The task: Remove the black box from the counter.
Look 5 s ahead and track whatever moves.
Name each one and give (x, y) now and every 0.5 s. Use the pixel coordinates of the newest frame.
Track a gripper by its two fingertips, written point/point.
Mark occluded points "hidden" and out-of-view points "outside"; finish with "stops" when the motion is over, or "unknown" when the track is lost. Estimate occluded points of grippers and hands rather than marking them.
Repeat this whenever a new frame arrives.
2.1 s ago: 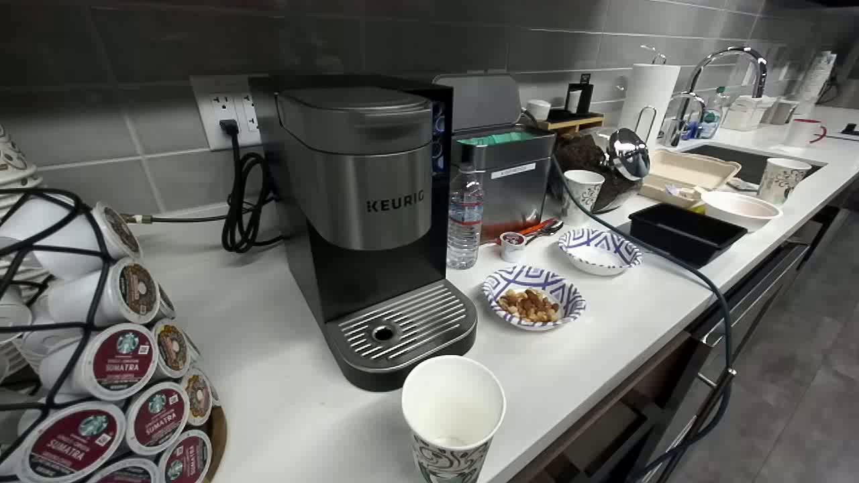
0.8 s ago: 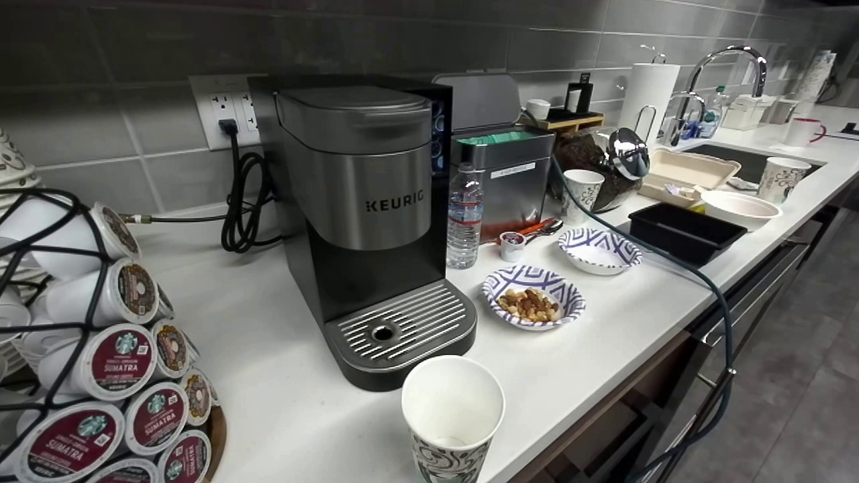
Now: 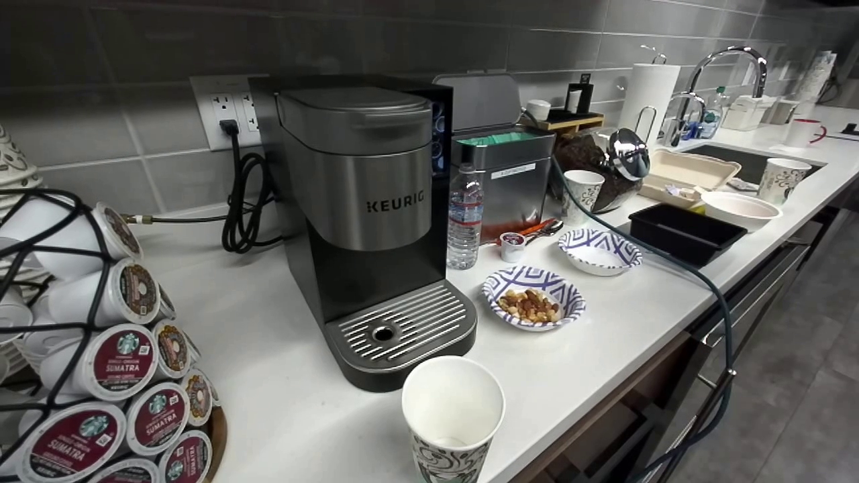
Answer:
gripper: outside outside/(857, 244) outside/(822, 233) (849, 239)/(783, 213) (783, 232)/(744, 198) (760, 247)/(724, 211) (768, 263)/(729, 227) (758, 244)/(724, 209) (733, 244)/(713, 223) (723, 252)/(719, 248) (736, 237)/(732, 233)

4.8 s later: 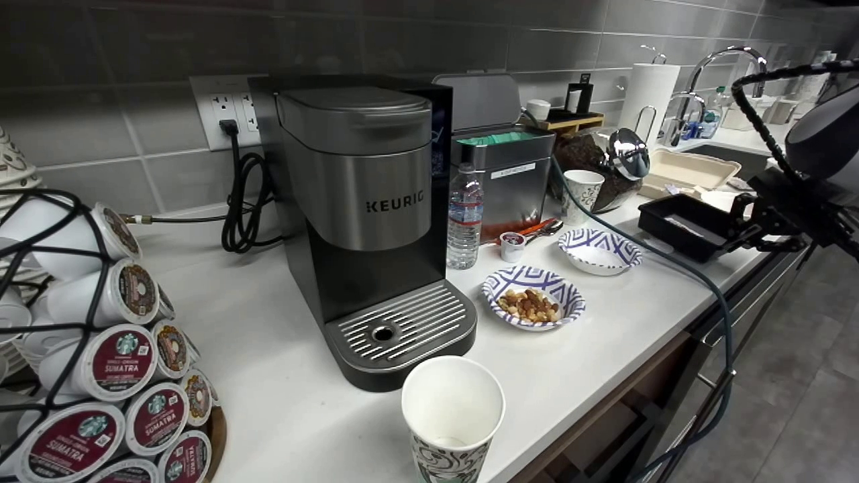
gripper: (729, 249)/(725, 245) (753, 201)/(749, 197) (843, 148)/(837, 144) outside outside outside outside outside outside outside outside

